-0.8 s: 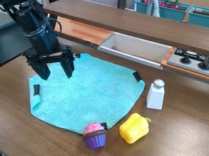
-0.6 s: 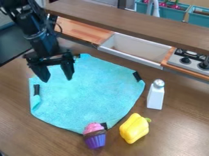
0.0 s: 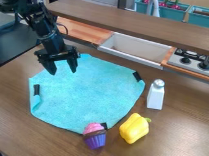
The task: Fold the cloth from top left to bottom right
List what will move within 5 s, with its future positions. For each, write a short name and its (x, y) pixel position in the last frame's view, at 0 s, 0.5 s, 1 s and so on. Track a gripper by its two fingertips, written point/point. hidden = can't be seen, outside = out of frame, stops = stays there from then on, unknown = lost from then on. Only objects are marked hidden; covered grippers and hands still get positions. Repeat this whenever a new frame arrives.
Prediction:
black robot gripper: (54, 75)/(74, 73) (52, 59)/(68, 60) (57, 51)/(68, 56) (59, 46)/(68, 53) (60, 45)/(69, 51) (66, 48)/(75, 55) (70, 50)/(80, 57) (75, 55)/(81, 61) (75, 57)/(78, 61) (73, 58)/(75, 61) (76, 64)/(78, 66)

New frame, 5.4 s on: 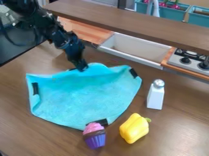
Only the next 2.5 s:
turquoise cloth: (84, 94) (86, 97) (88, 101) (90, 103) (90, 105) (90, 105)
black robot gripper: (80, 69)/(83, 71) (86, 86)/(88, 89) (91, 104)/(94, 107) (95, 112)/(99, 116) (97, 115)/(102, 119) (91, 101)/(96, 108)

